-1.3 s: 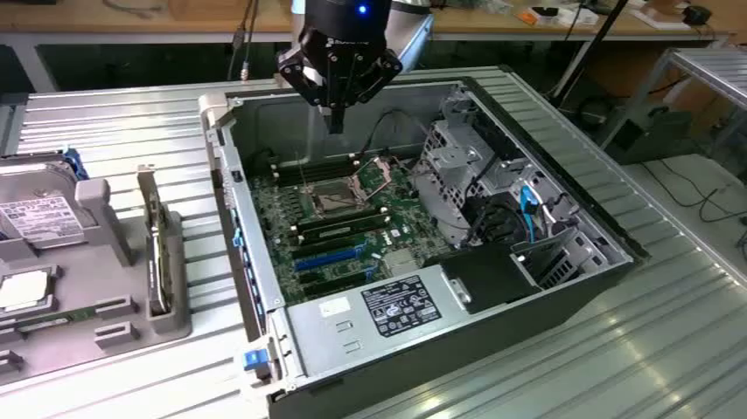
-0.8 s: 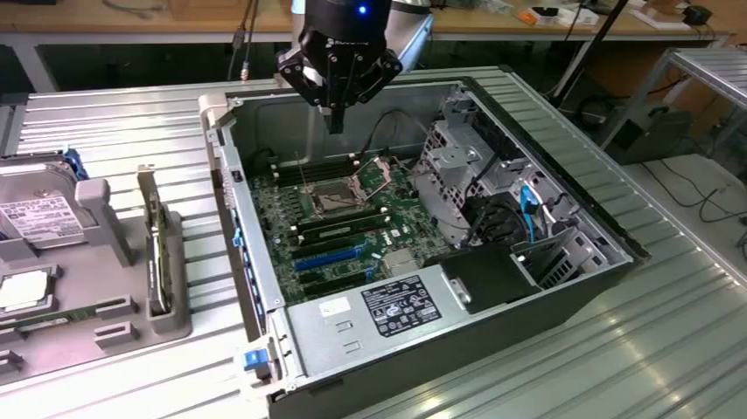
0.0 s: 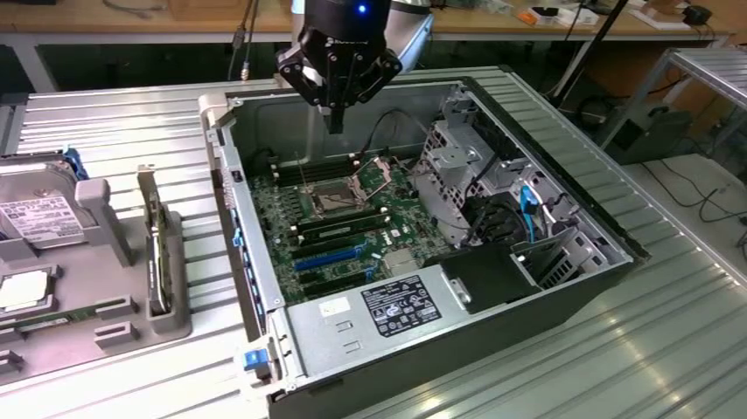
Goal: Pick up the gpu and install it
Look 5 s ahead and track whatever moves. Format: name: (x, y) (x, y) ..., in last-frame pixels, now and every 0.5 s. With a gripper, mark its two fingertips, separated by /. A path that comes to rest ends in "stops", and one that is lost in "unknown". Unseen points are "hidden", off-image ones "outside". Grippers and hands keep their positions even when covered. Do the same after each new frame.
black two-finger robot gripper: (333, 133)/(340, 133) (329, 133)/(336, 133) (325, 134)/(332, 134) (321, 134)/(329, 134) (318, 135)/(325, 135) (313, 135)/(320, 135) (307, 136)/(314, 136) (301, 137)/(308, 137) (295, 138)/(302, 138) (289, 139)/(296, 139) (285, 139)/(292, 139)

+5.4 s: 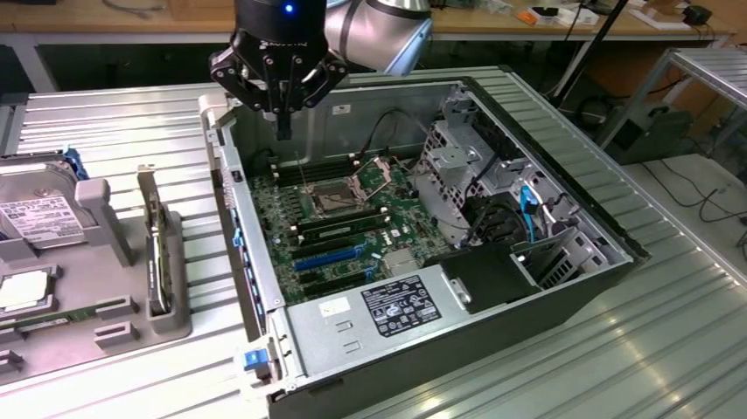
black two-finger robot gripper: (281, 140)/(288, 140) (277, 140)/(284, 140) (273, 141)/(280, 141) (268, 142)/(275, 141) (264, 142)/(271, 142) (260, 143)/(267, 142) (254, 143)/(262, 143) (249, 144)/(256, 144) (243, 144)/(250, 144) (238, 145)/(245, 144) (232, 146)/(239, 145)

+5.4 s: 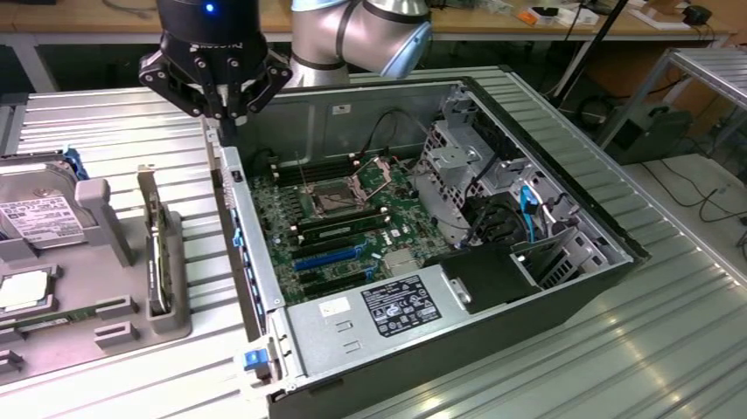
black two-finger robot gripper: (226, 147)/(235, 147) (220, 147)/(228, 147) (213, 148)/(221, 148) (206, 149)/(214, 149) (199, 149)/(207, 149) (192, 150)/(201, 150) (186, 151)/(194, 150) (174, 153)/(183, 152) (162, 154)/(172, 153) (151, 155)/(161, 155) (141, 156)/(152, 156)

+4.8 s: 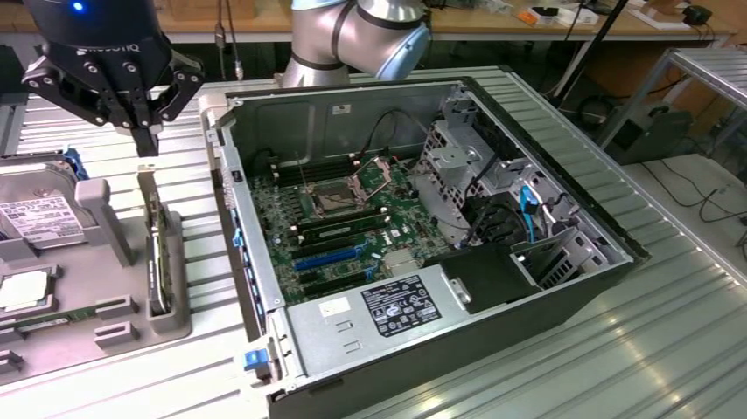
black two-finger robot gripper: (144, 156)/(154, 156) (138, 157)/(148, 156) (137, 157)/(147, 156) (135, 157)/(149, 156) (131, 158)/(153, 156) (128, 159)/(156, 156) (125, 159)/(159, 155) (123, 159)/(162, 155) (120, 161)/(162, 157) stops

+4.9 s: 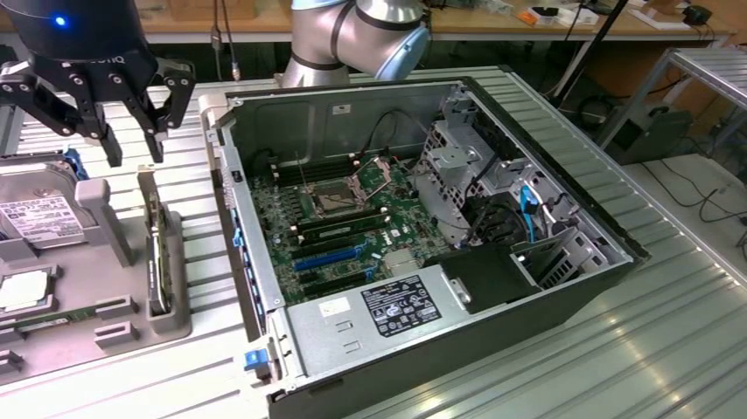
black two-finger robot gripper: (117, 165)/(158, 162) (117, 167)/(158, 164) (117, 169)/(158, 165) (117, 171)/(158, 167) (117, 173)/(158, 169) (118, 174)/(158, 170) (119, 176)/(158, 172) (119, 178)/(159, 173) (120, 181)/(160, 176) stops

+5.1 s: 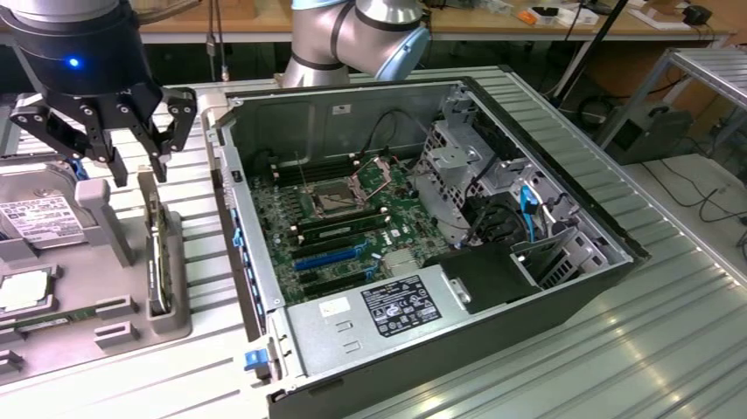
black two-finger robot gripper: (123, 186)/(161, 182) (123, 188)/(162, 183) (124, 189)/(163, 184) (125, 191)/(163, 186) (126, 193)/(164, 188) (126, 195)/(165, 191) (127, 197)/(166, 193) (128, 200)/(166, 196) stops

